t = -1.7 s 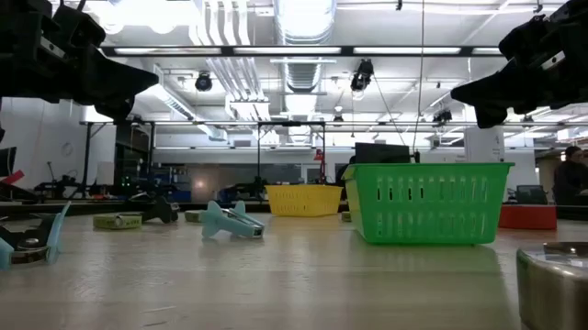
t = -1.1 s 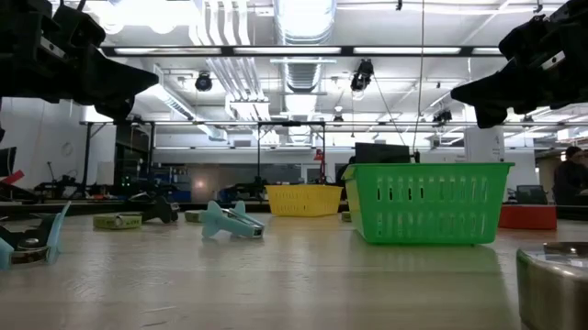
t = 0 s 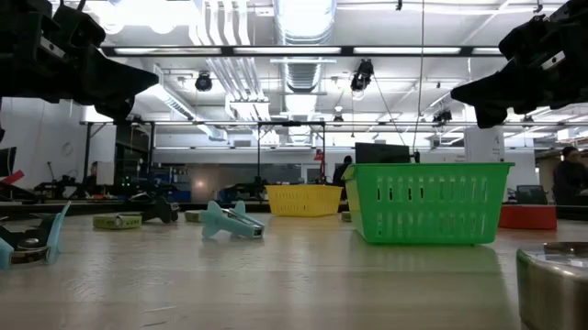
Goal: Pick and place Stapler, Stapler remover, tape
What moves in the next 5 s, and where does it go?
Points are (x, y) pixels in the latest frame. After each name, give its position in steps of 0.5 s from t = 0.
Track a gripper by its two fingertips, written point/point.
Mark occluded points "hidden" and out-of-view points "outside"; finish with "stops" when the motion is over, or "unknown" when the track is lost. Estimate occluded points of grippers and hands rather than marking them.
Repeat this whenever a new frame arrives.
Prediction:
small pink stapler: hidden hidden hidden hidden hidden hidden hidden hidden (370, 131) (344, 137) (326, 146)
robot's right gripper: (451, 96)/(451, 96) (452, 47)/(452, 47) (434, 90)/(433, 102) (431, 145)/(449, 157) (438, 191)/(462, 193) (451, 218)/(473, 214) (448, 216)/(464, 213) (435, 207)/(450, 204) (379, 152)/(394, 155) (329, 133)/(344, 139) (316, 157)/(330, 160)

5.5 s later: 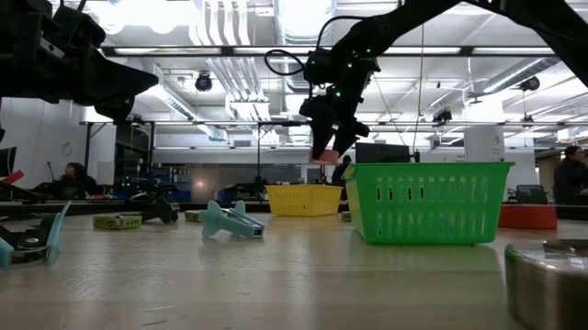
red tape roll: (526, 216) (526, 216) (526, 216) (526, 216) (526, 216) (526, 216) (510, 207) (426, 161) (343, 115) (318, 142) (293, 169)
robot's right gripper: (317, 159)/(332, 162) (314, 157)/(332, 161) (331, 146)/(347, 151) (424, 137)/(435, 140) (489, 175)/(501, 174) (514, 205)/(527, 200) (516, 221)/(524, 219) (445, 179)/(445, 179) (349, 120)/(351, 121) (320, 142)/(322, 143) (300, 168)/(302, 167)

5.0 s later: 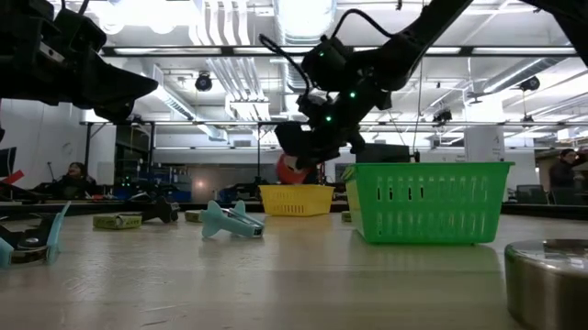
red tape roll: (293, 169) (296, 173) (295, 188) (292, 205) stops
robot's right gripper: (300, 168)/(302, 167) (305, 173)/(309, 173) (301, 178)/(309, 176) (317, 154)/(328, 152) (403, 122)/(410, 126) (537, 161)/(540, 171) outside outside outside outside (504, 174)/(506, 175)

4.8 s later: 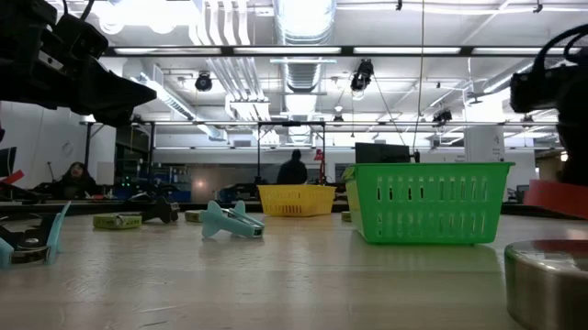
red tape roll: (561, 199) (478, 176) (395, 154) (325, 140) (310, 160) (307, 165) (307, 166) hidden hidden hidden hidden
robot's right gripper: (561, 204)/(562, 204) (437, 127)/(441, 129) (371, 123)/(375, 124) (324, 141)/(328, 141) (309, 161)/(313, 160) (310, 166)/(314, 165) (310, 168)/(315, 167) (304, 170)/(317, 168) (300, 167)/(315, 164) (338, 139)/(350, 139) (489, 100)/(486, 112)

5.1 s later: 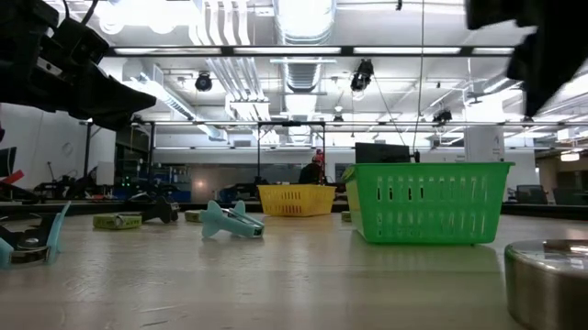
blue tape roll: hidden hidden hidden hidden hidden hidden (442, 80) (398, 103) (360, 116) (328, 133) (308, 151)
robot's right gripper: (533, 94)/(524, 113) outside outside outside outside outside (437, 75)/(439, 75) (403, 99)/(405, 98) (344, 97)/(346, 98) (333, 136)/(336, 136) (306, 155)/(309, 155)

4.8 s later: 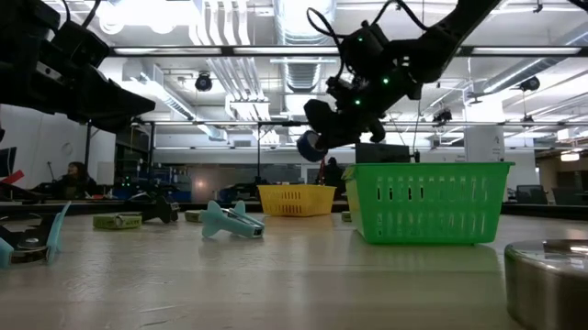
blue tape roll: (312, 146) (302, 159) (307, 161) (307, 164) (302, 170) (298, 183) stops
robot's right gripper: (316, 148)/(320, 148) (309, 160)/(313, 160) (309, 160)/(315, 160) (305, 160)/(319, 160) (296, 162)/(314, 165) (306, 162)/(323, 161) (326, 178)/(338, 173) (342, 197)/(352, 195) (355, 209)/(365, 208) (365, 220)/(376, 219) (364, 221)/(370, 220)

